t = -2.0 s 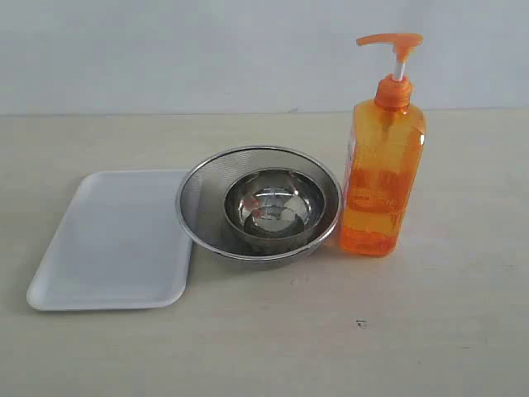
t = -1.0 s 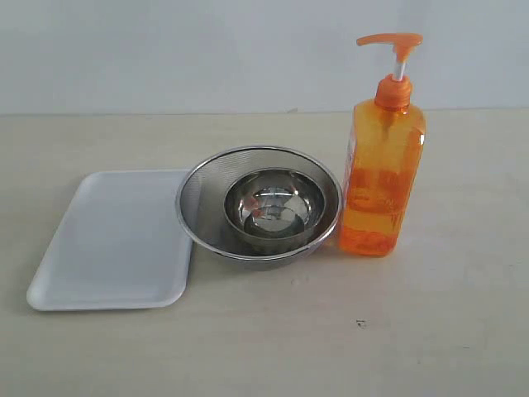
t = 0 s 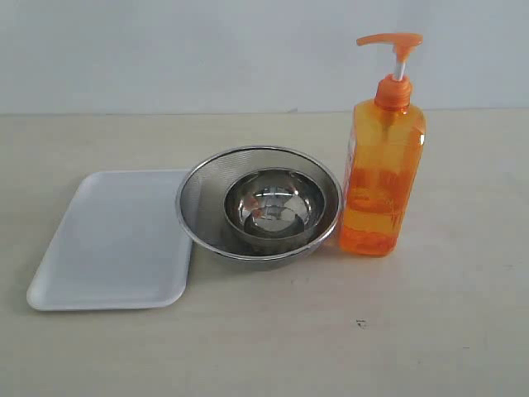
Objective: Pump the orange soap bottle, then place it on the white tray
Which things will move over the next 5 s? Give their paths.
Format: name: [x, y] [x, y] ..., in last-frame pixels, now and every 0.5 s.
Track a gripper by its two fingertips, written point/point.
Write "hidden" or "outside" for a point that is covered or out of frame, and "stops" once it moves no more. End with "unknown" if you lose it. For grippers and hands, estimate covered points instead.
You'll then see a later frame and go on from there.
robot's right gripper: outside outside outside [469, 124]/[469, 124] [391, 208]/[391, 208] [363, 210]/[363, 210] [333, 236]/[406, 208] [338, 198]/[431, 185] [355, 178]/[446, 174] [343, 152]/[433, 148] [331, 153]/[415, 147]

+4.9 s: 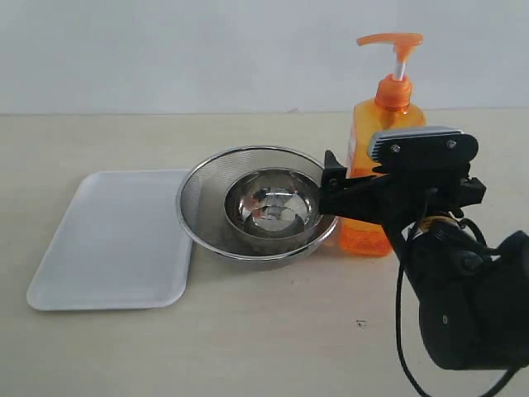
orange soap pump bottle: [383, 165] [383, 165] [385, 162] [386, 159] [389, 159] stops
robot's left gripper: outside outside outside outside outside outside outside outside [74, 93]/[79, 92] [139, 147]/[142, 147] [207, 172]/[209, 172]
robot's right gripper: [330, 154]/[416, 148] [340, 147]/[424, 140] [354, 146]/[409, 139] [358, 151]/[411, 128] stops

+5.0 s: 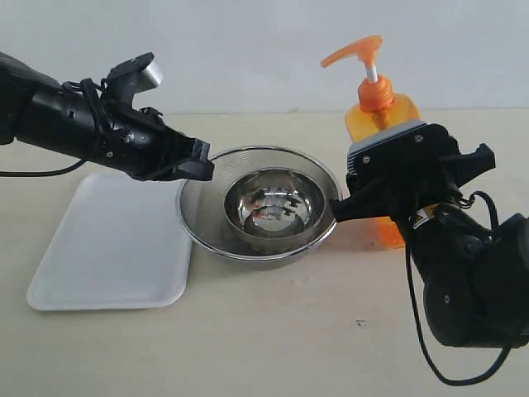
robot's left gripper: [207, 172]/[209, 172] [206, 209]/[209, 209] [224, 200]/[227, 200] [217, 197]/[220, 197] [221, 210]/[224, 210] [226, 197]/[229, 197] [229, 172]/[231, 172] [241, 111]/[244, 110] [296, 54]/[299, 53] [307, 74]/[309, 74] [314, 79]/[316, 79]

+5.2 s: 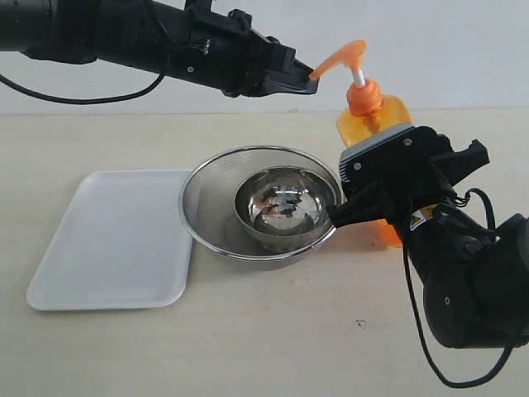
robot's left gripper: [315, 80]/[317, 80] [309, 41]/[311, 41] [329, 95]/[332, 95] [320, 87]/[323, 87] [310, 27]/[313, 27] [305, 25]/[309, 26] [312, 47]/[315, 48] [320, 31]/[323, 31] [329, 48]/[332, 48] [330, 54]/[333, 55] [331, 68]/[334, 68]

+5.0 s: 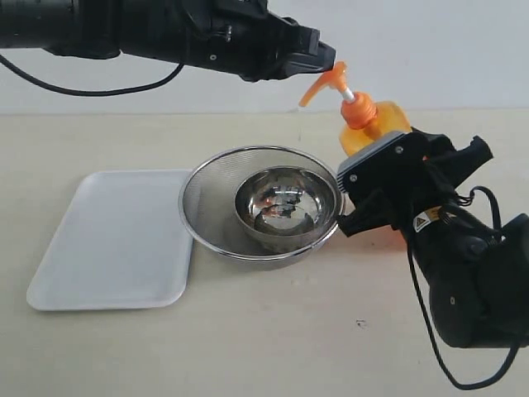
orange soap pump bottle: [395, 163] [390, 164] [378, 163] [380, 163] [382, 162] [387, 162] [393, 163] [396, 164] [388, 163] [385, 160] [394, 159]
robot's left gripper: [331, 68]/[334, 68] [328, 58]/[331, 58] [318, 28]/[321, 29] [317, 55]/[319, 55] [324, 53]/[326, 54] [325, 57]/[328, 58] [334, 71]/[337, 71] [336, 71]/[339, 72] [325, 37]/[328, 37] outside [131, 14]/[134, 15]
robot's right gripper: [358, 161]/[406, 131] [355, 162]/[402, 132] [342, 164]/[388, 132] [343, 164]/[390, 132] [344, 163]/[391, 132] [347, 163]/[395, 132] [355, 162]/[403, 132] [358, 162]/[406, 132] [343, 163]/[390, 132] [353, 153]/[405, 129] [365, 143]/[421, 132]

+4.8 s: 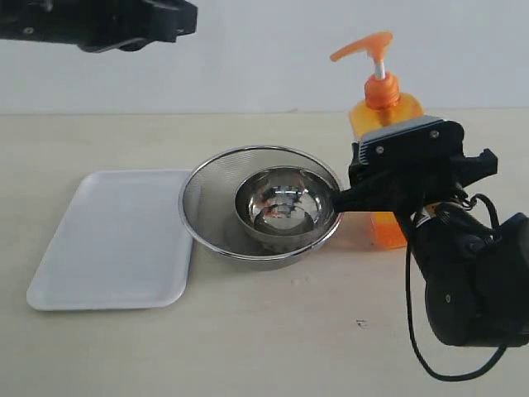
robot's left gripper: [184, 14]/[187, 15] [12, 50]/[17, 50] outside outside outside outside outside outside outside outside outside
robot's right gripper: [359, 146]/[414, 130] [371, 141]/[427, 135] [376, 145]/[431, 144] [372, 146]/[426, 144] stops

